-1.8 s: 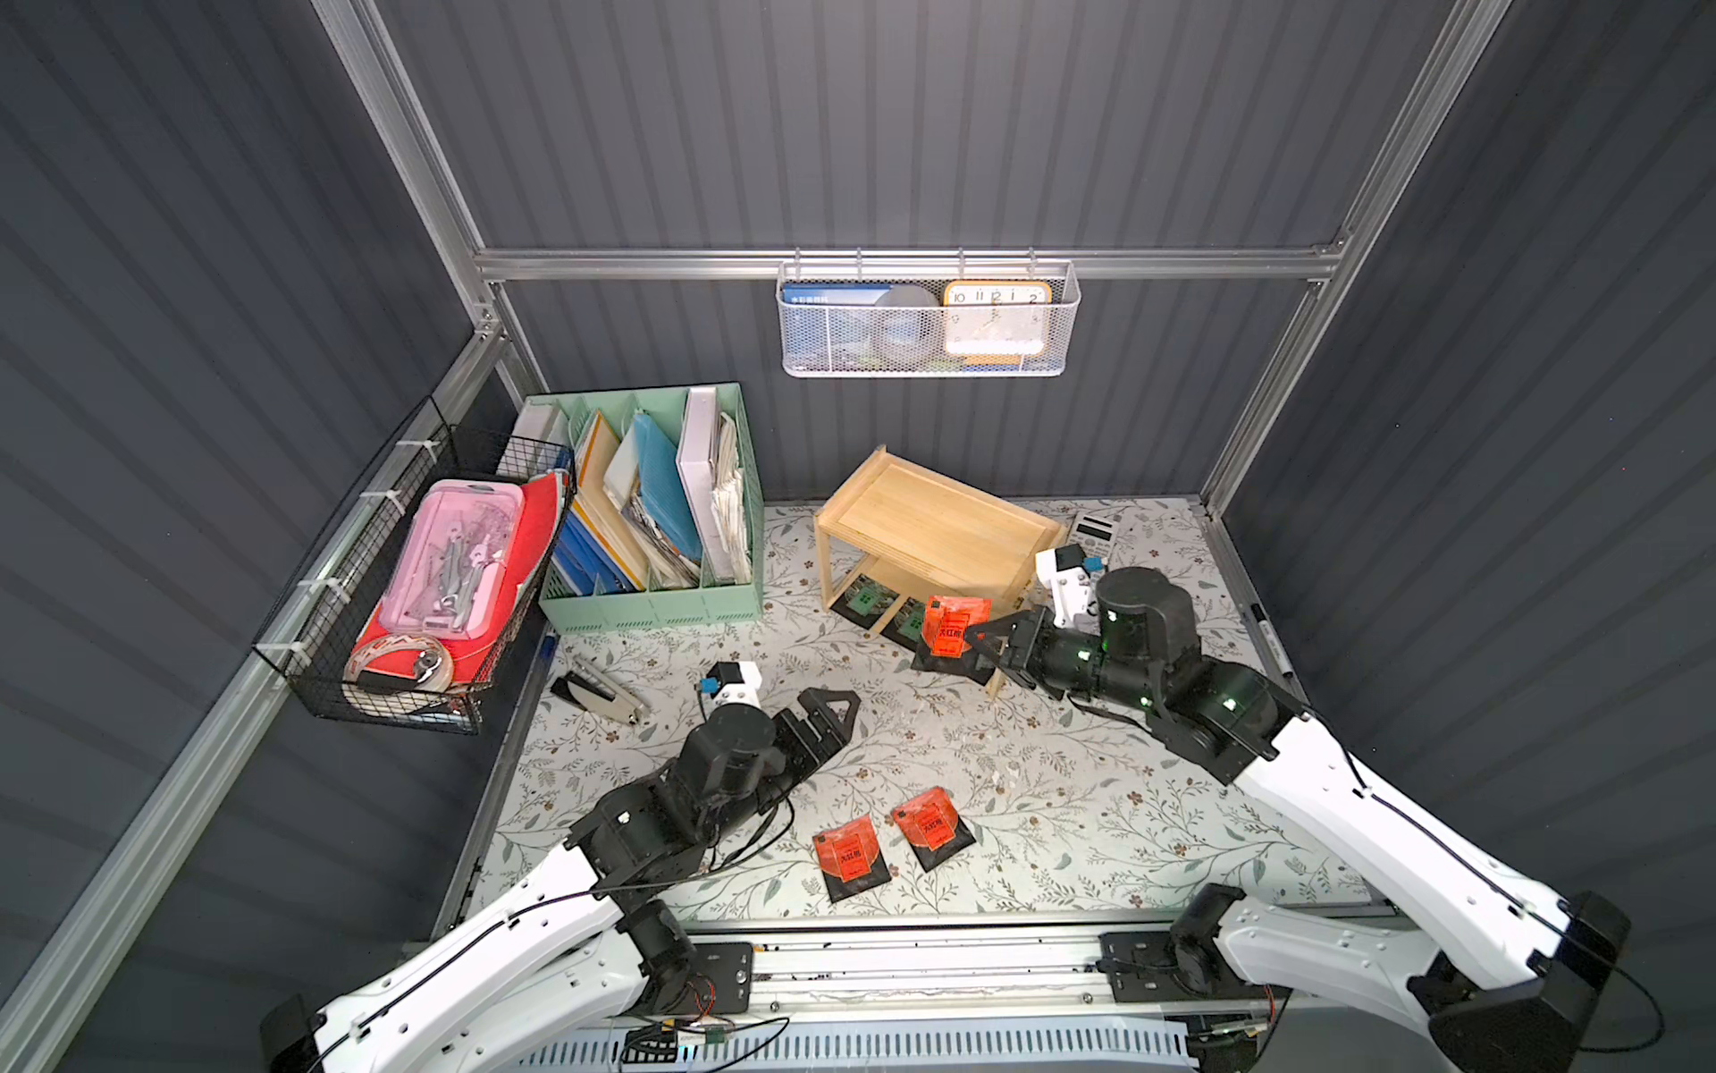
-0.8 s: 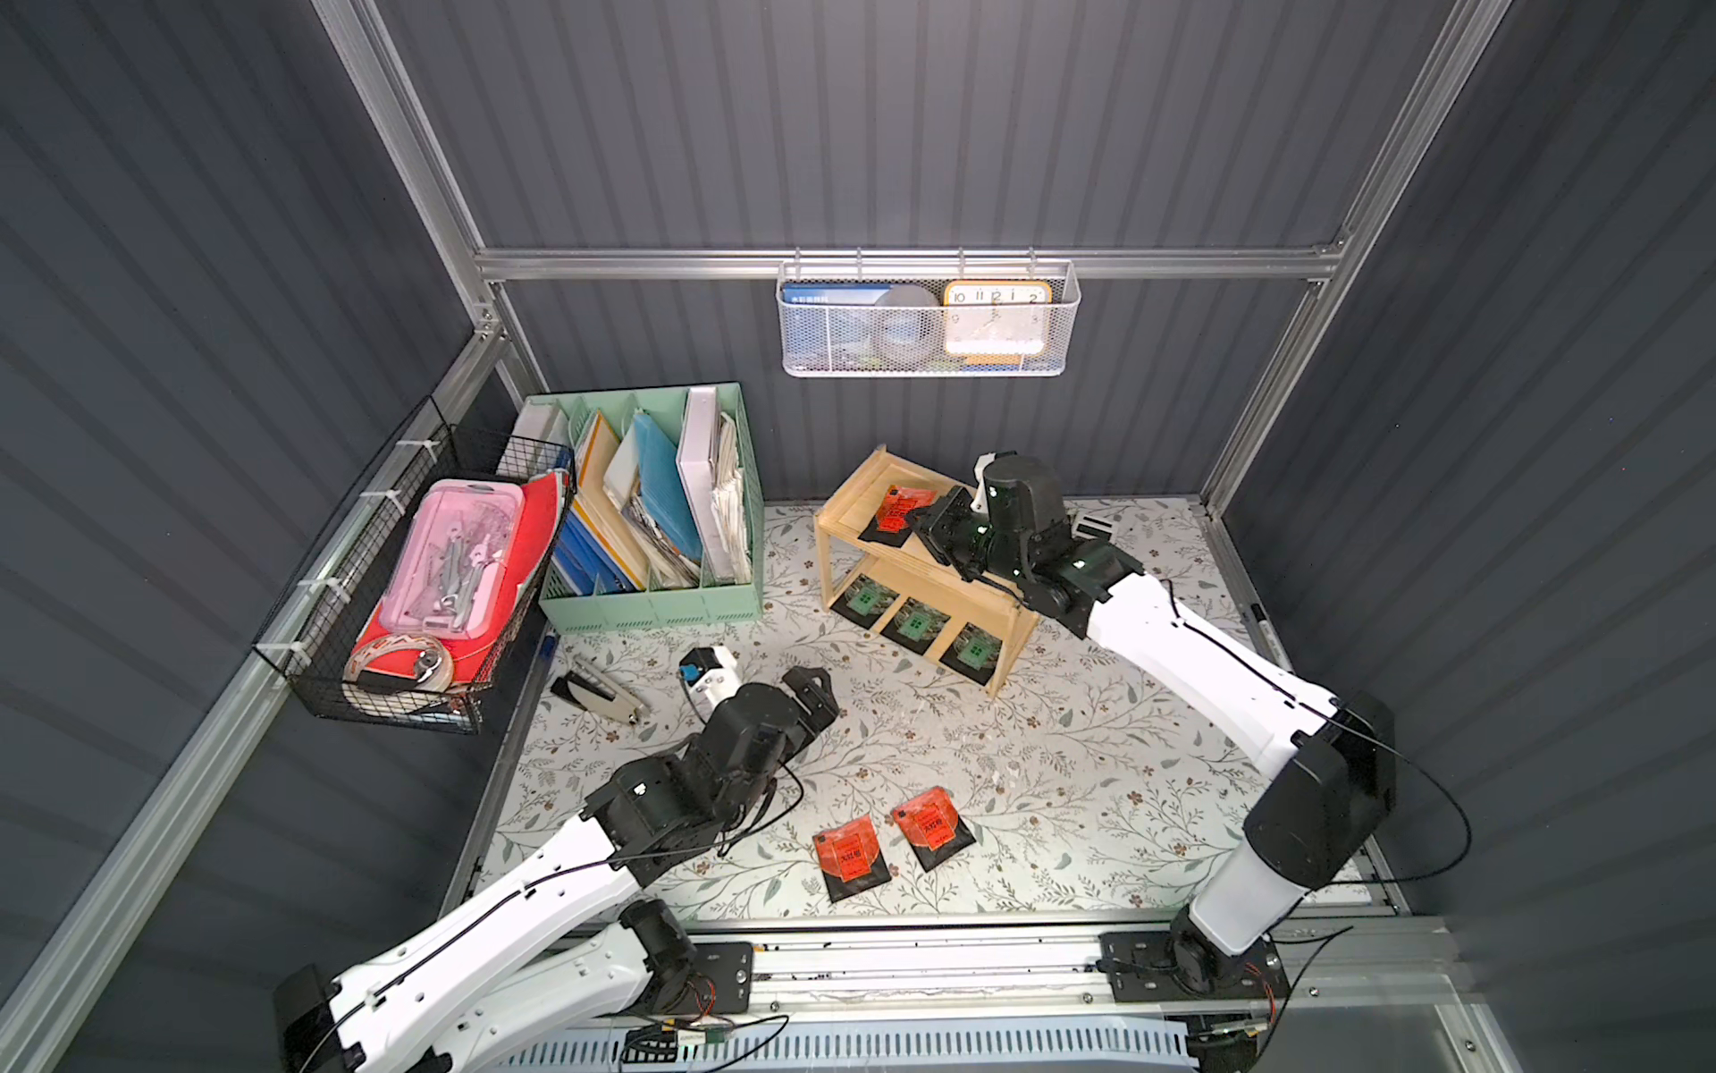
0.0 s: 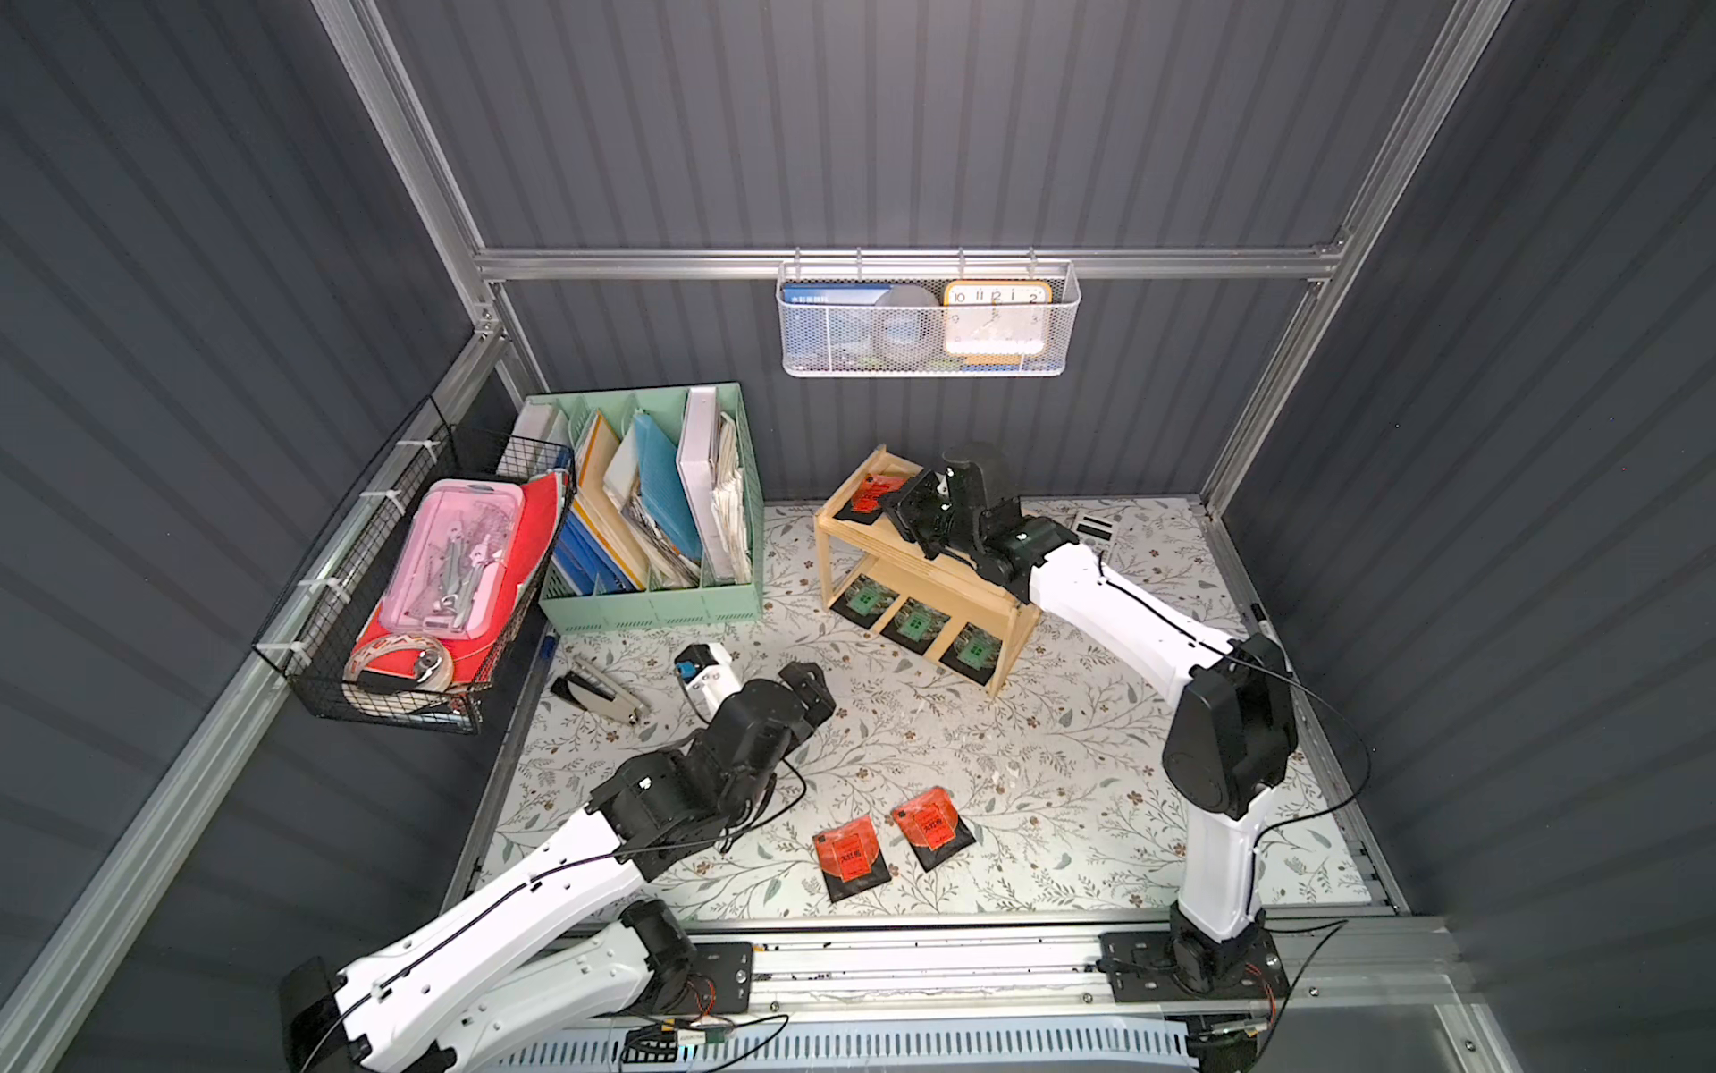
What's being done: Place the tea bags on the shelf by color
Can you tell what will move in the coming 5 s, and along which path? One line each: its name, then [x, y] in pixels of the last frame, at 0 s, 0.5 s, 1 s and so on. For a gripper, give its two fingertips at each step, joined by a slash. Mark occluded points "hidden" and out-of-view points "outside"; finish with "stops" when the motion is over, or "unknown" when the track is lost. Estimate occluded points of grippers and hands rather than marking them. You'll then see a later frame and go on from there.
robot's left gripper: [764, 712]/[814, 665] [757, 713]/[806, 665] [754, 713]/[803, 664] [754, 713]/[802, 663] [751, 713]/[798, 662] [747, 716]/[792, 664] [755, 719]/[802, 672] [800, 757]/[852, 718] [808, 814]/[858, 770] [810, 846]/[854, 801] [821, 849]/[861, 805]
robot's right gripper: [877, 499]/[878, 500] [874, 496]/[875, 497] [876, 504]/[879, 509] [873, 497]/[884, 516] [881, 498]/[893, 518] [889, 498]/[902, 521] [901, 515]/[916, 537] [930, 646]/[951, 664] [945, 795]/[970, 802] [900, 845]/[924, 847] [885, 855]/[908, 857]

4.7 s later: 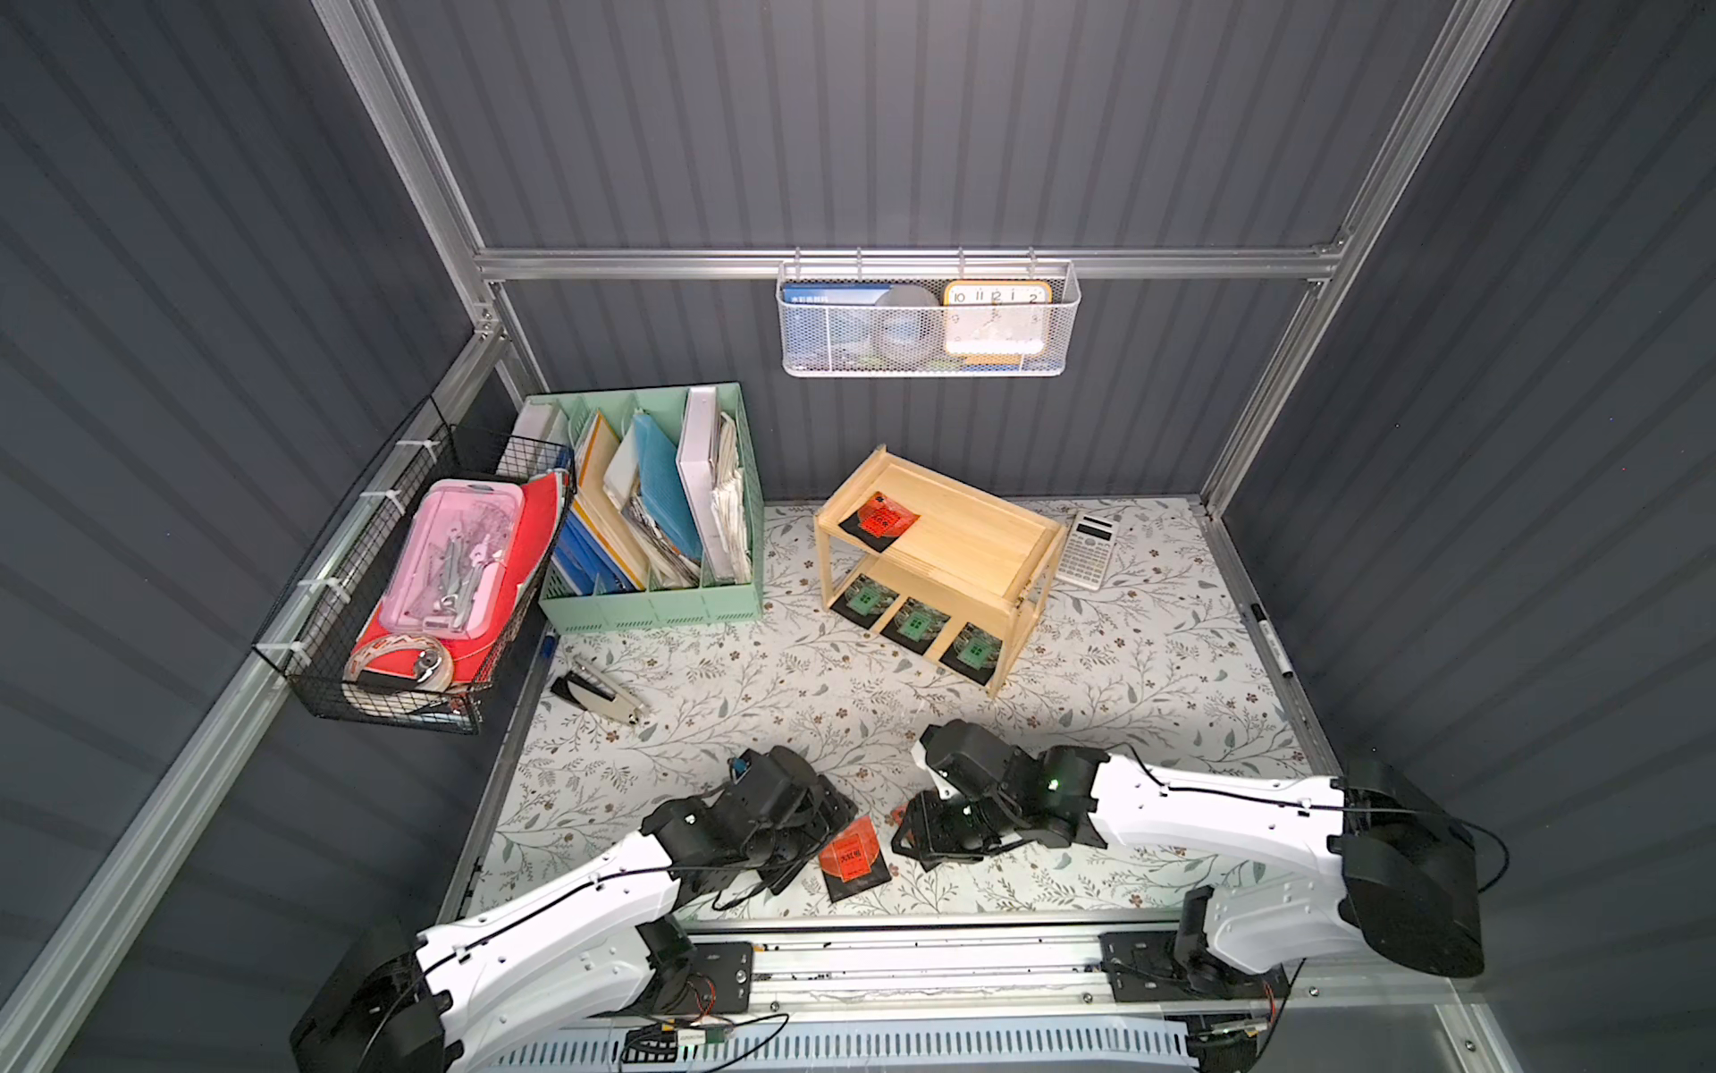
red tea bag: [850, 858] [850, 858] [850, 858] [850, 858] [850, 858] [851, 858] [853, 859] [855, 857] [863, 844] [883, 819] [929, 739]
robot's left gripper: [816, 846]/[857, 801] [822, 850]/[862, 807] [824, 851]/[862, 810] [830, 840]/[865, 800] [835, 842]/[870, 802] [835, 844]/[869, 804] [836, 843]/[870, 804] [836, 843]/[870, 804] [825, 840]/[865, 791] [799, 810]/[838, 758] [790, 805]/[829, 752]
robot's right gripper: [893, 849]/[917, 850] [881, 860]/[904, 861] [878, 863]/[896, 866] [879, 863]/[897, 866] [880, 863]/[900, 867] [877, 855]/[896, 860] [865, 848]/[881, 854] [870, 854]/[876, 856] [874, 852]/[875, 852] [895, 812]/[897, 813] [953, 734]/[954, 735]

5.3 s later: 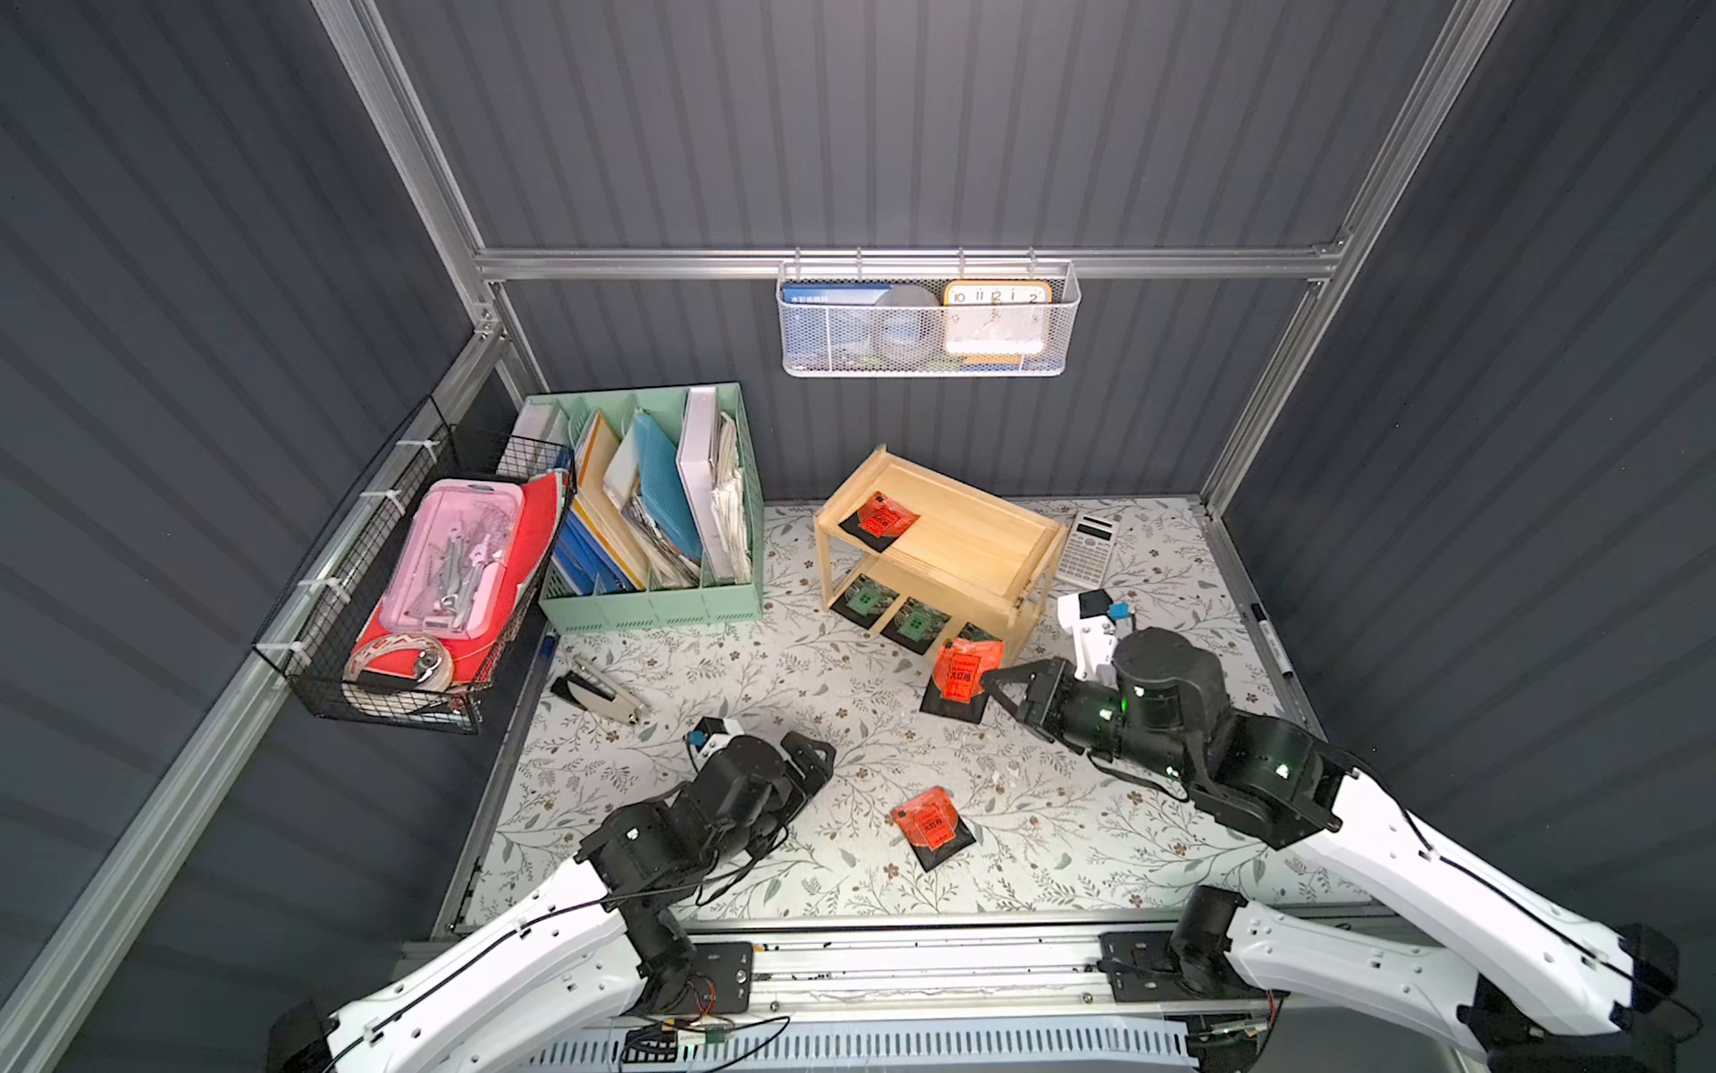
red tea bag: [960, 681] [972, 607] [966, 565] [958, 542] [942, 531] [933, 532] [929, 537] stops
robot's left gripper: [792, 796]/[831, 744] [794, 787]/[833, 735] [793, 764]/[833, 714] [799, 754]/[839, 704] [795, 749]/[835, 699] [784, 751]/[823, 700] stops
robot's right gripper: [983, 679]/[984, 680] [992, 605]/[993, 606] [984, 560]/[984, 561] [975, 539]/[976, 540] [953, 529]/[954, 530] [946, 535]/[946, 536] [944, 539]/[945, 540] [941, 537]/[945, 545] [941, 533]/[948, 548] [945, 534]/[954, 552] [957, 531]/[968, 551]

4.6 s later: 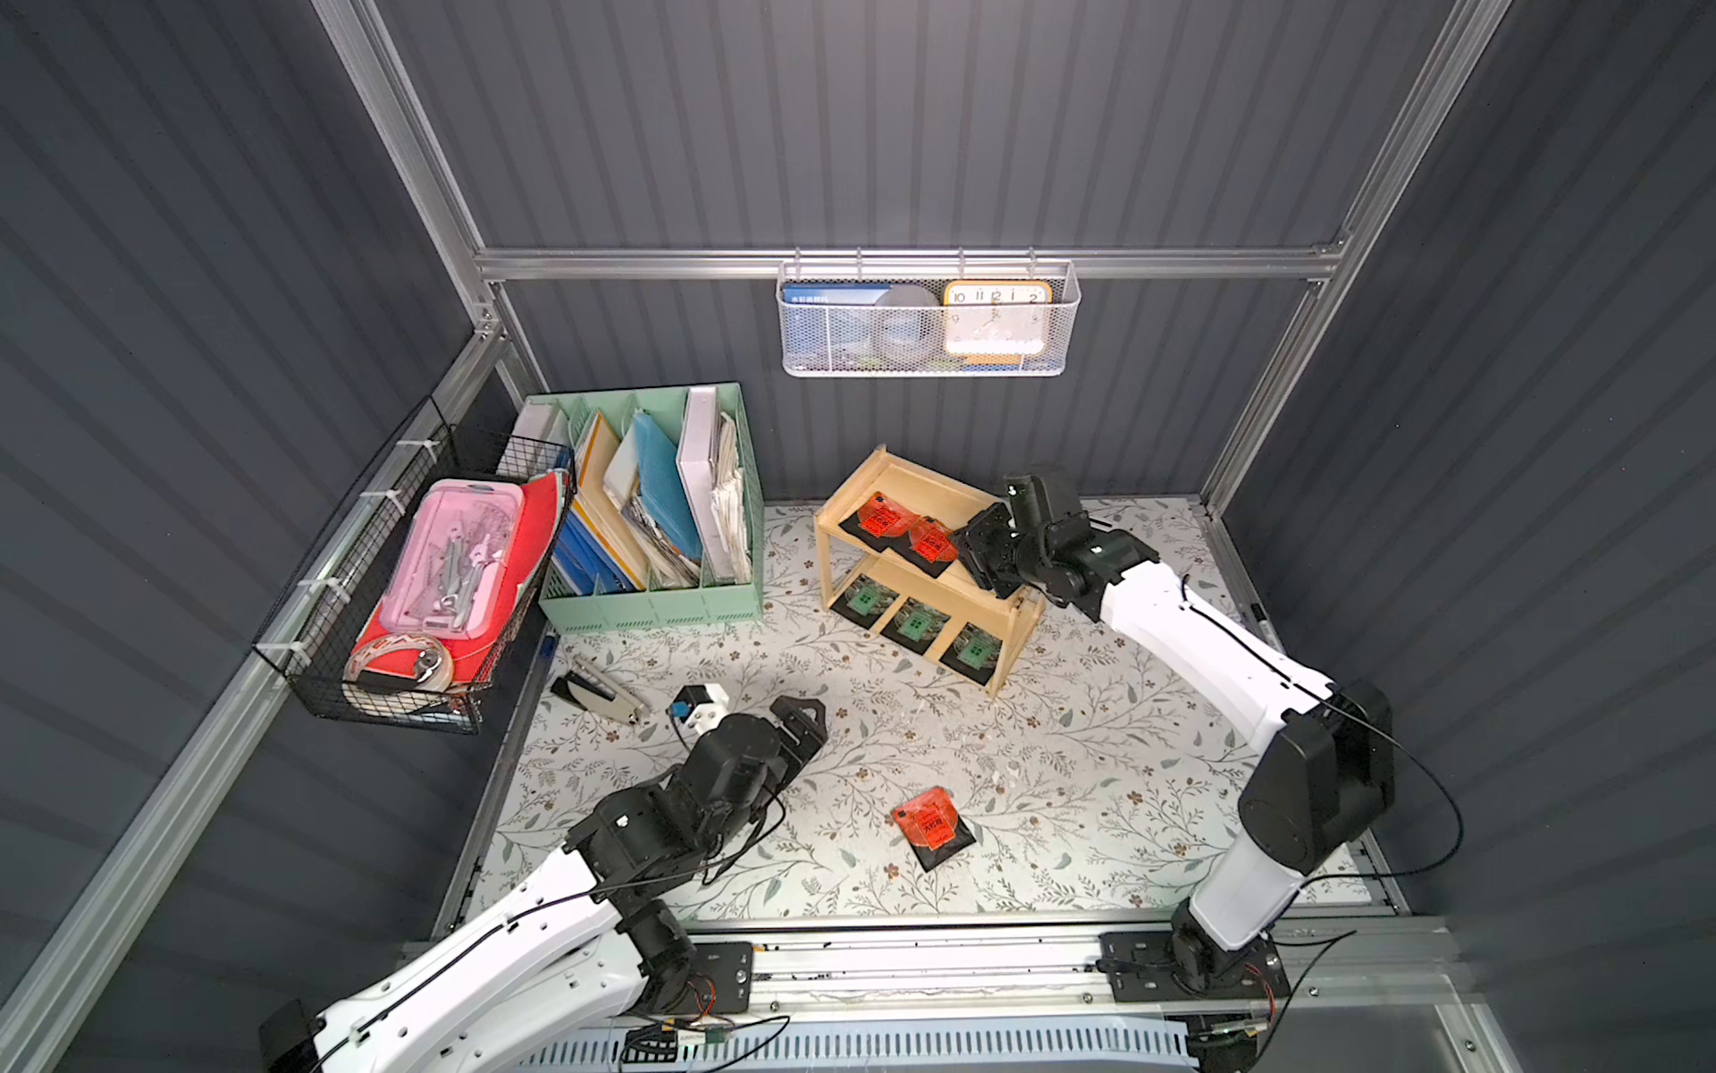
robot's left gripper: [779, 752]/[818, 701] [787, 749]/[826, 698] [811, 755]/[857, 713] [849, 768]/[899, 734] [874, 787]/[925, 754] [892, 798]/[940, 762] [902, 802]/[947, 765] [909, 811]/[955, 775] stops
robot's right gripper: [947, 536]/[957, 554] [961, 526]/[972, 546] [973, 579]/[985, 598] [1004, 716]/[1019, 730] [977, 795]/[998, 805] [959, 809]/[981, 817] [961, 824]/[982, 832] [963, 825]/[984, 833] [963, 825]/[983, 834] [963, 820]/[982, 828] [947, 827]/[964, 833]

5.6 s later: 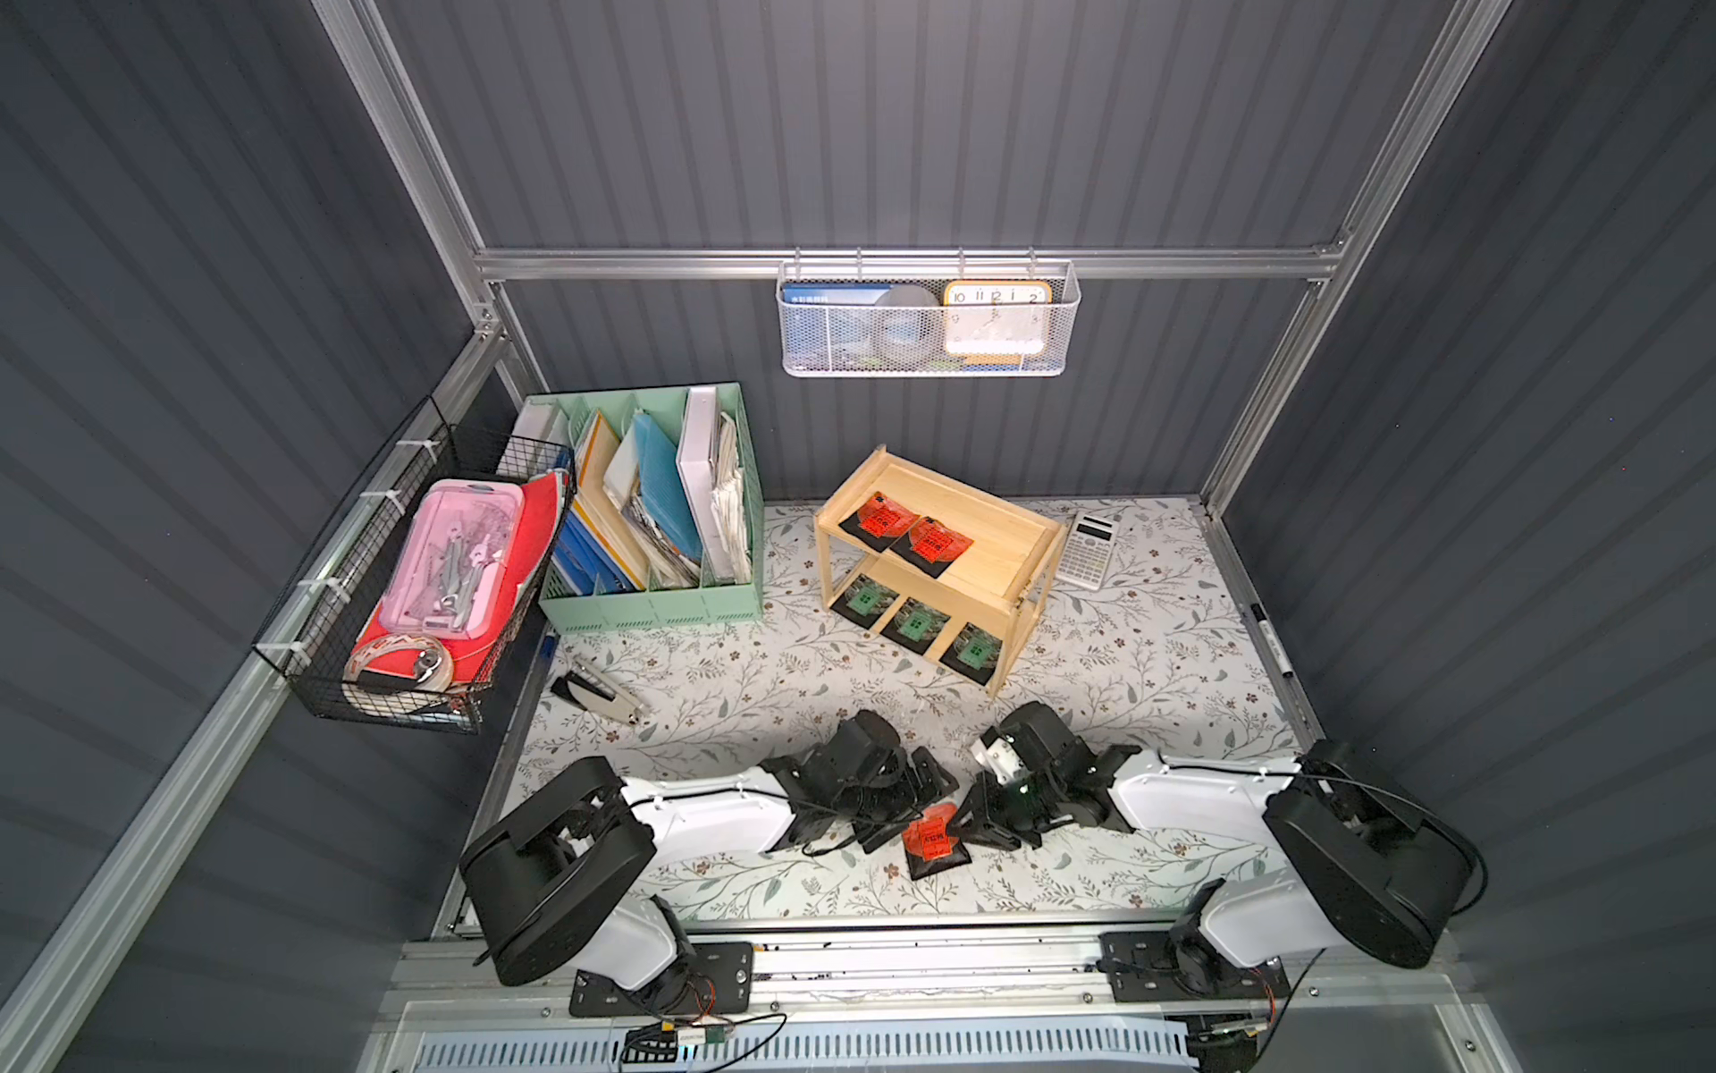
red tea bag: [933, 840] [930, 840] [930, 842] [929, 842] [931, 838] [938, 829] [965, 768] [976, 676] [1001, 610] [1011, 576] [1002, 560]
robot's left gripper: [914, 815]/[959, 778] [914, 815]/[959, 778] [914, 815]/[959, 778] [914, 815]/[959, 778] [914, 815]/[959, 778] [886, 800]/[932, 758] [826, 792]/[868, 744] [809, 796]/[854, 750] [816, 775]/[866, 734] [809, 756]/[863, 719] [807, 751]/[861, 714]
robot's right gripper: [947, 833]/[958, 838] [941, 828]/[954, 836] [948, 832]/[960, 840] [943, 831]/[953, 837] [947, 833]/[948, 834] [955, 816]/[956, 817] [988, 761]/[989, 762] [1000, 668]/[1001, 669] [1026, 600]/[1028, 601] [1038, 569]/[1039, 570] [1021, 554]/[1022, 556]

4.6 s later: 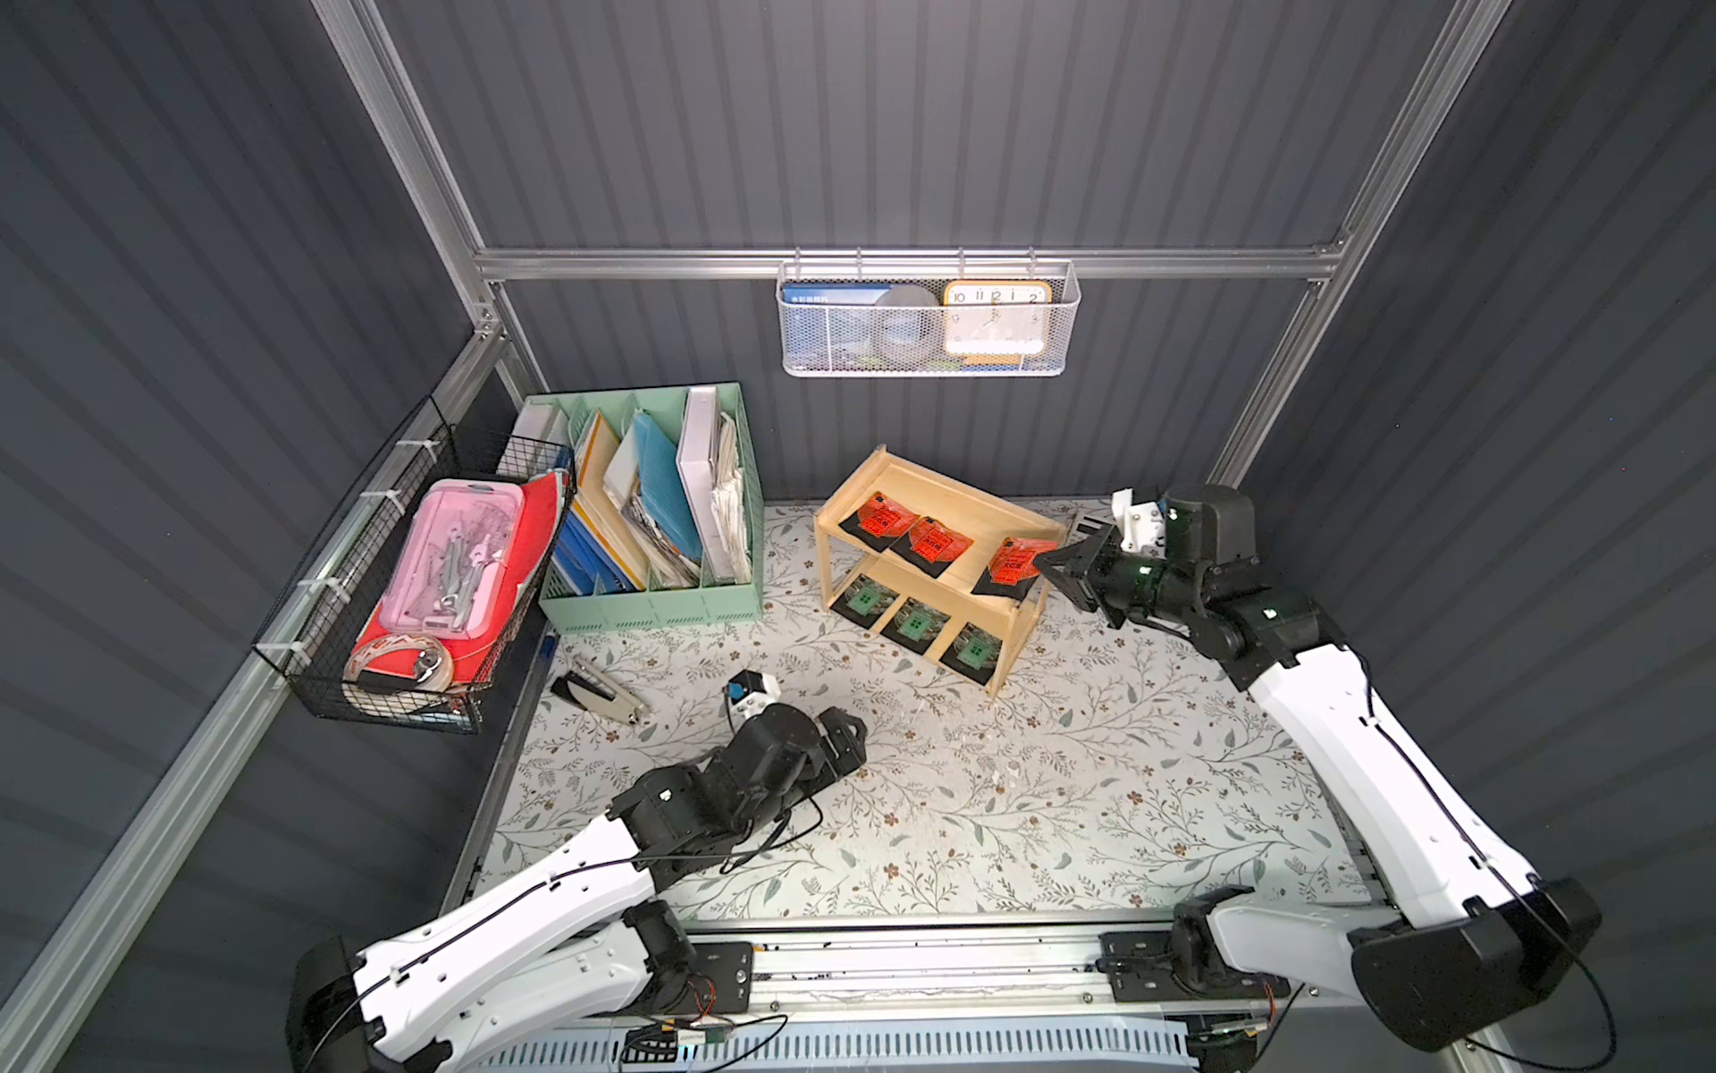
robot's left gripper: [808, 755]/[862, 718] [806, 751]/[861, 714] [804, 750]/[858, 713] [802, 751]/[856, 712] [800, 751]/[853, 711] [797, 751]/[851, 711] [797, 751]/[850, 711] [796, 751]/[849, 711] [795, 750]/[848, 711] [790, 735]/[850, 702] [740, 683]/[814, 663]
robot's right gripper: [1034, 562]/[1035, 563] [1018, 551]/[1019, 553] [1008, 547]/[1009, 548] [1008, 549]/[1008, 550] [1007, 553]/[1008, 555] [1006, 556]/[1010, 563] [1005, 548]/[1013, 562] [1008, 547]/[1018, 563] [1015, 547]/[1028, 565] [1030, 546]/[1052, 572] [1088, 629]/[1140, 661]

